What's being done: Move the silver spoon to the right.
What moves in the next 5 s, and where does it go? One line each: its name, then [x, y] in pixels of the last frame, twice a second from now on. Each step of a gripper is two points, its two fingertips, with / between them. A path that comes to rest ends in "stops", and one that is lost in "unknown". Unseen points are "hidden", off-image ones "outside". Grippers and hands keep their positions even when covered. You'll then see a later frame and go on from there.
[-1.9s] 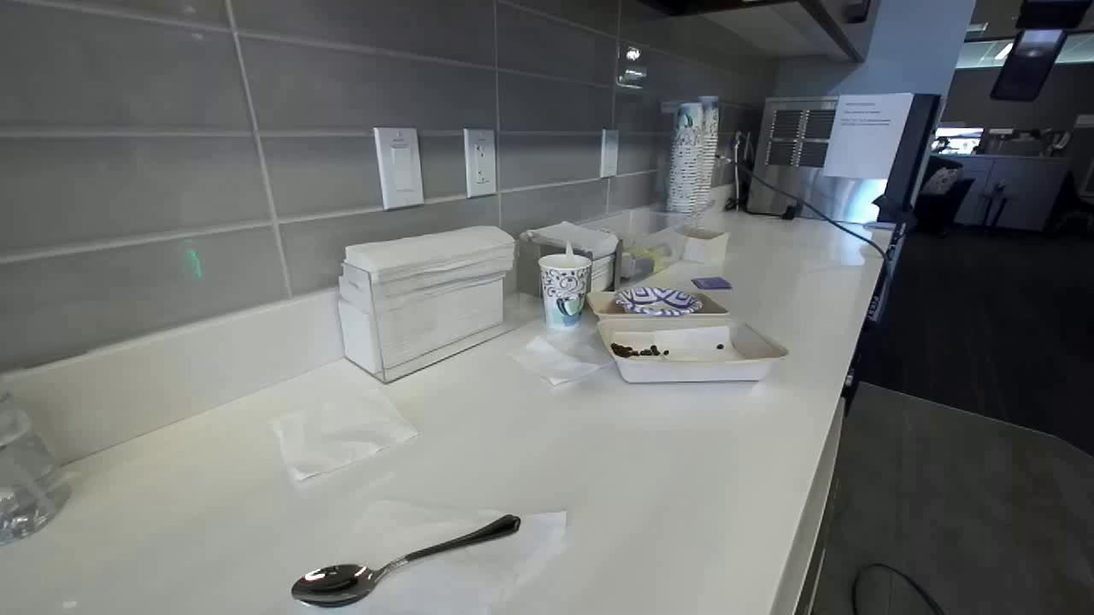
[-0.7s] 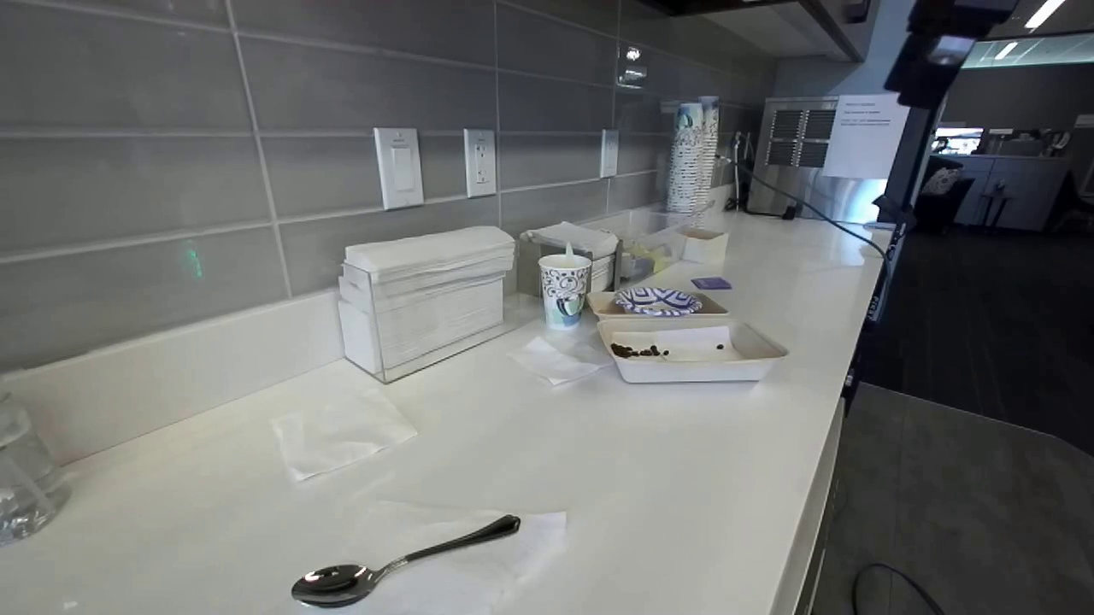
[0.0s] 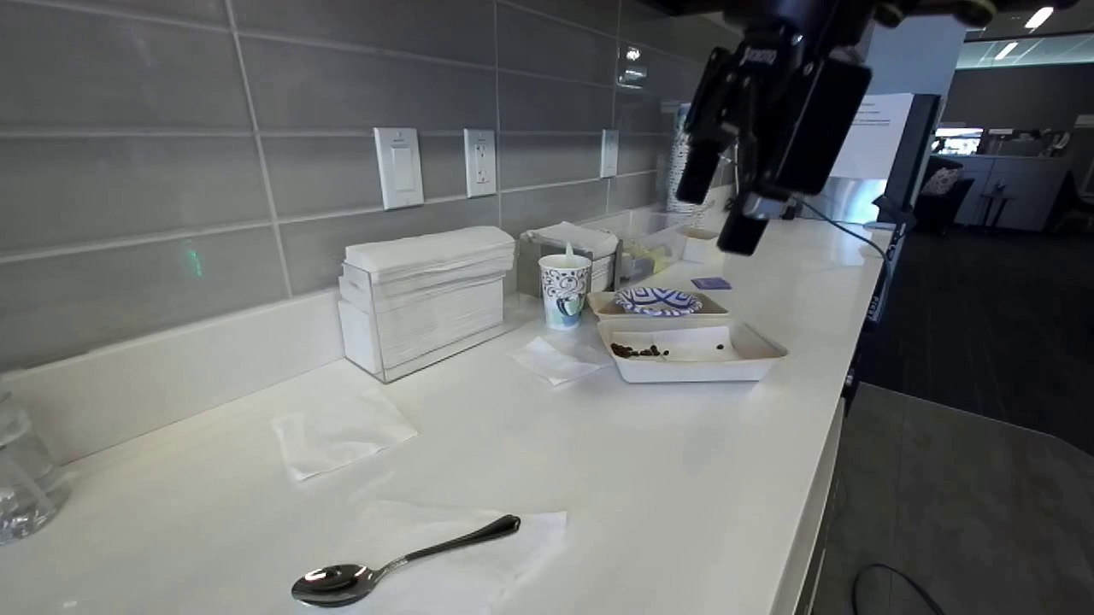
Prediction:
gripper: [689, 201]/[731, 247] [589, 299]/[657, 360] [585, 296]/[653, 356] [495, 313]/[559, 383] [408, 417]/[489, 500] [425, 448]/[502, 519] [407, 488]/[481, 560] [400, 518]/[473, 591] [399, 526]/[467, 597] [396, 532]/[462, 602] [398, 542]/[464, 613]

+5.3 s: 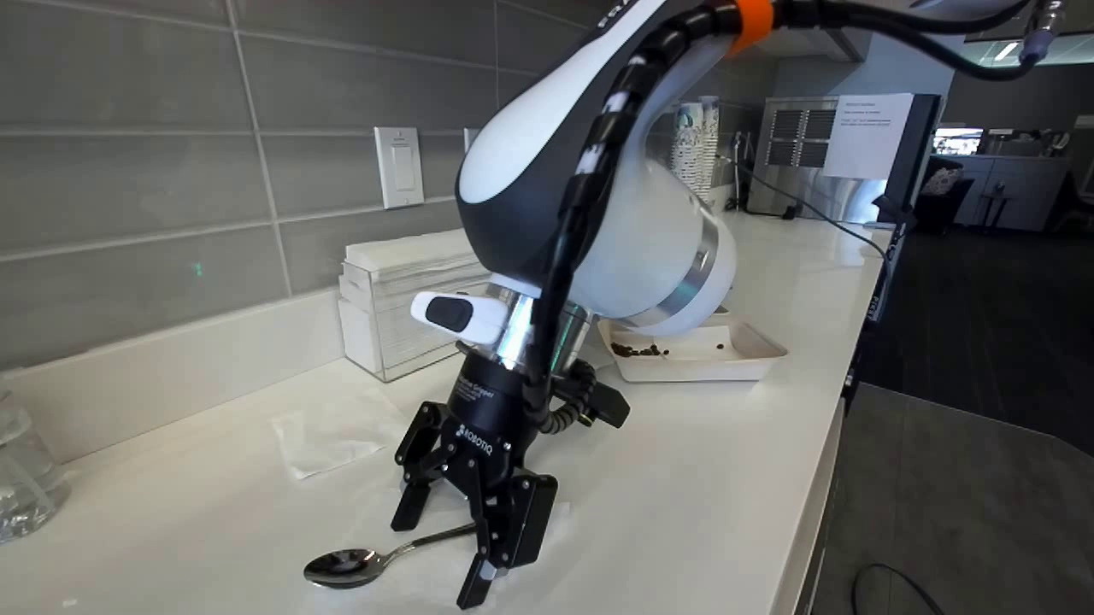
silver spoon: [415, 547] [456, 511] [526, 465] [544, 456] [544, 456] [544, 456] [544, 456] [544, 456] [544, 456] [548, 451] [561, 430]
large white paper towel: [431, 567] [450, 552] [485, 532] [496, 524] [496, 524] [496, 524] [496, 524] [496, 524] [496, 524] [499, 520] [506, 502]
gripper: [405, 531]/[469, 599] [444, 498]/[500, 559] [528, 452]/[578, 503] [565, 423]/[607, 471] [551, 407]/[589, 456] [542, 406]/[567, 456] [542, 407]/[566, 457] [539, 424]/[562, 475] [531, 433]/[552, 488] [534, 439]/[552, 494] [554, 415]/[565, 463]

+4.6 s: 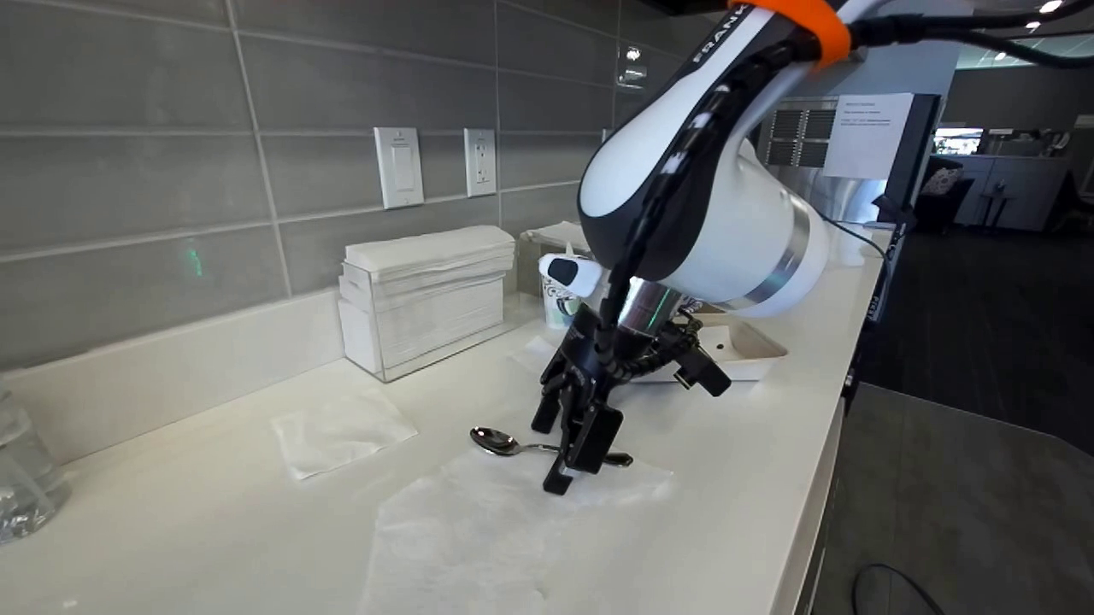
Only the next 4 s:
silver spoon: [550, 448] [563, 426] [566, 410] [550, 400] [539, 395] stops
large white paper towel: [501, 518] [507, 498] [504, 482] [488, 466] [475, 455] stops
small white napkin: [342, 432] [342, 432] [342, 432] [331, 432] [318, 432] stops
gripper: [538, 435]/[553, 489] [557, 412]/[568, 459] [556, 399]/[562, 444] [542, 392]/[541, 435] [530, 383]/[526, 425] [531, 380]/[525, 422] [555, 362]/[546, 405] [593, 317]/[579, 355] [655, 293]/[647, 321]

